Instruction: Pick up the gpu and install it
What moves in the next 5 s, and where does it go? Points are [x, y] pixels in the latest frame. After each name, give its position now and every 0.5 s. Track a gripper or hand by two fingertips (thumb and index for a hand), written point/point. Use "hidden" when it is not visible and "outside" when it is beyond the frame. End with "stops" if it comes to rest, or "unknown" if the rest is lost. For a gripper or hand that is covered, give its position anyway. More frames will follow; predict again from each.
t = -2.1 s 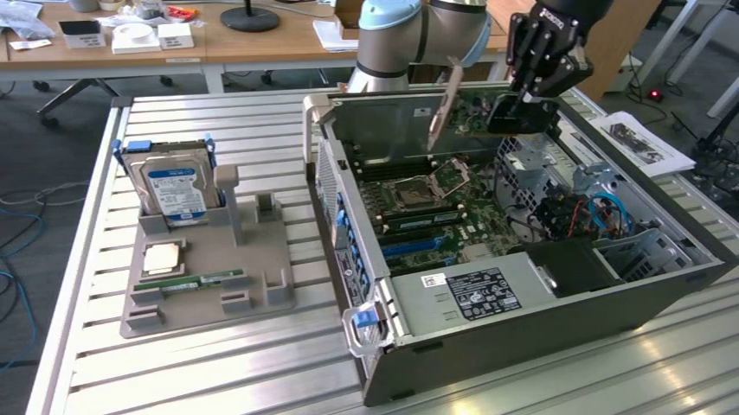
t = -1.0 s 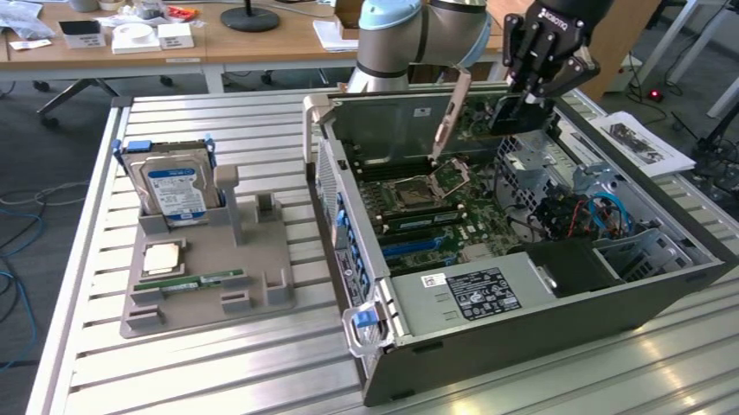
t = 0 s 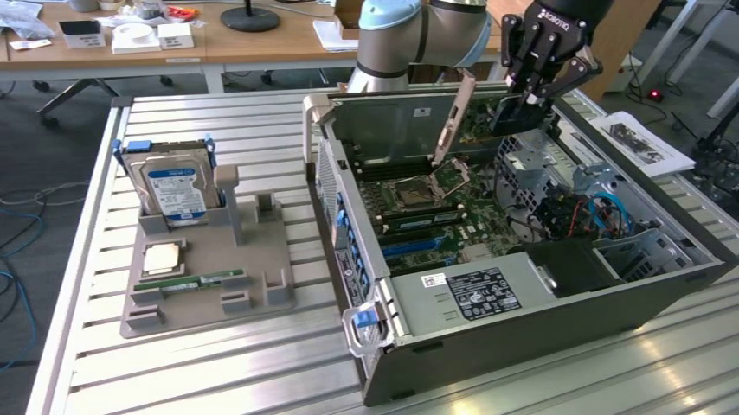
graphics card with metal bracket: [498, 116] [498, 116] [498, 117] [497, 117] [495, 119] [492, 122] [490, 124] [488, 126] stops
gripper: [509, 108]/[518, 116] [509, 108]/[518, 116] [509, 108]/[518, 116] [508, 108]/[517, 116] [508, 110]/[515, 117] [506, 113]/[513, 121] [503, 117]/[510, 125] [502, 118]/[509, 126] [501, 119]/[508, 127] stops

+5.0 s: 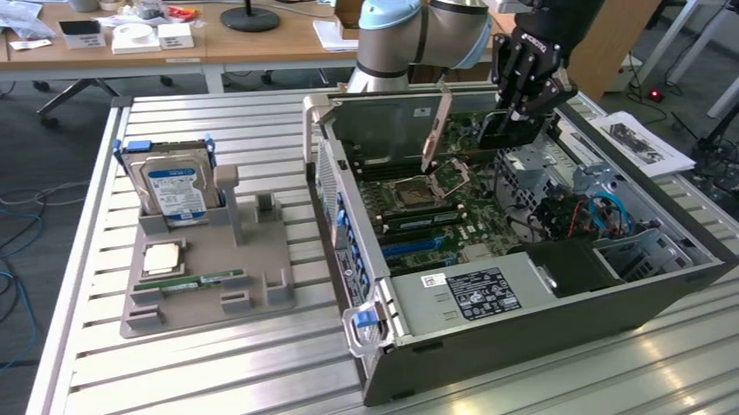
graphics card with metal bracket: [485, 130] [484, 132] [484, 133] [483, 134] [483, 135] [480, 137] [477, 140] [474, 142] [471, 143] stops
gripper: [498, 123]/[505, 131] [498, 124]/[505, 132] [498, 125]/[504, 133] [497, 127]/[504, 135] [497, 127]/[504, 135] [496, 129]/[503, 137] [493, 132]/[499, 140] [489, 134]/[495, 142] [488, 136]/[494, 144] stops

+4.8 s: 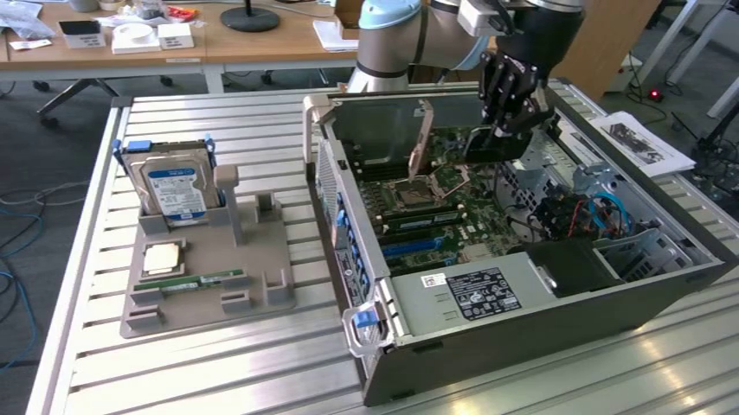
graphics card with metal bracket: [469, 144] [465, 145] [461, 146] [456, 150] [451, 154] [448, 158] [447, 161] [449, 166] [450, 168] stops
gripper: [485, 138]/[491, 146] [483, 139]/[489, 147] [479, 140]/[484, 148] [474, 143]/[479, 151] [470, 148]/[474, 156] [464, 152]/[469, 160] [464, 156]/[469, 164] [467, 160]/[472, 169] [468, 163]/[473, 172] stops

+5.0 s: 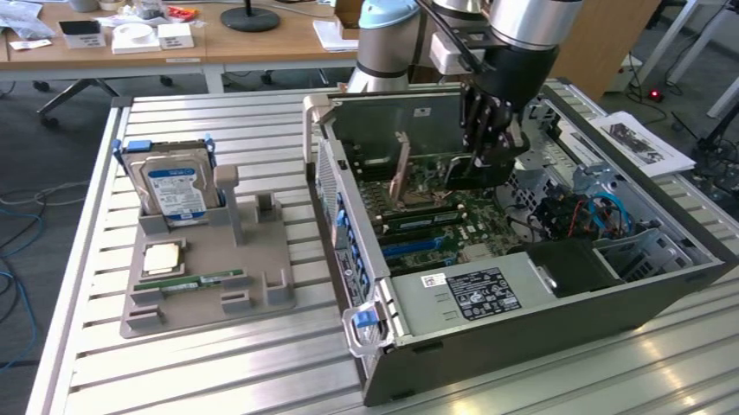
graphics card with metal bracket: [449, 172] [448, 174] [447, 176] [445, 179] [445, 181] [443, 184] [442, 187] [441, 189] [441, 192] stops
gripper: [467, 166]/[472, 175] [466, 167]/[471, 176] [465, 170]/[470, 179] [463, 172]/[468, 181] [461, 175]/[466, 184] [460, 177]/[465, 186] [460, 181]/[465, 190] [459, 183]/[464, 192] [458, 186]/[463, 195] stops

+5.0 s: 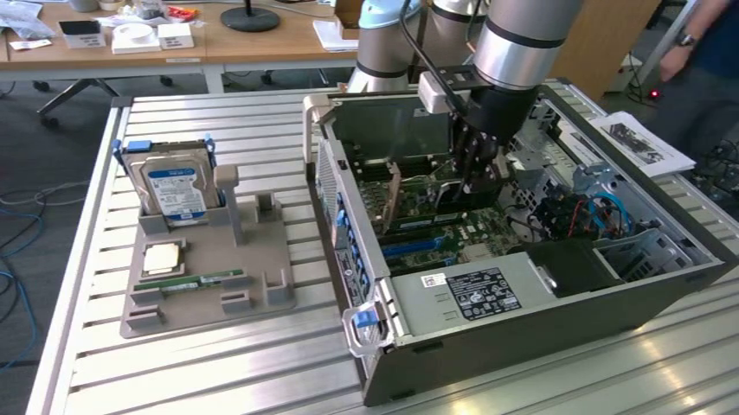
graphics card with metal bracket: [440, 197] [439, 199] [438, 201] [436, 204] [435, 207] [434, 207] [433, 209] [432, 211] stops
human hand: [670, 76]/[662, 78] [718, 108]/[708, 108] outside outside outside outside outside outside outside outside outside
gripper: [457, 190]/[462, 199] [456, 192]/[461, 201] [455, 194]/[460, 203] [454, 197]/[458, 206] [452, 200]/[457, 209] [452, 201]/[457, 210] [451, 202]/[455, 211] [449, 203]/[454, 212] [447, 206]/[452, 215] stops

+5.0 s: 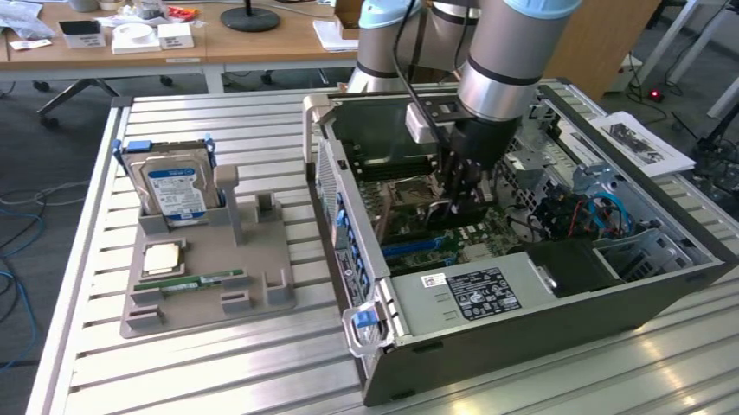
graphics card with metal bracket: [428, 214] [426, 216] [424, 218] [422, 220] [420, 221] [419, 222] [418, 223] stops
gripper: [446, 209]/[450, 218] [443, 209]/[448, 218] [440, 210]/[445, 219] [438, 213]/[442, 222] [437, 214]/[441, 223] [434, 215]/[438, 224] stops

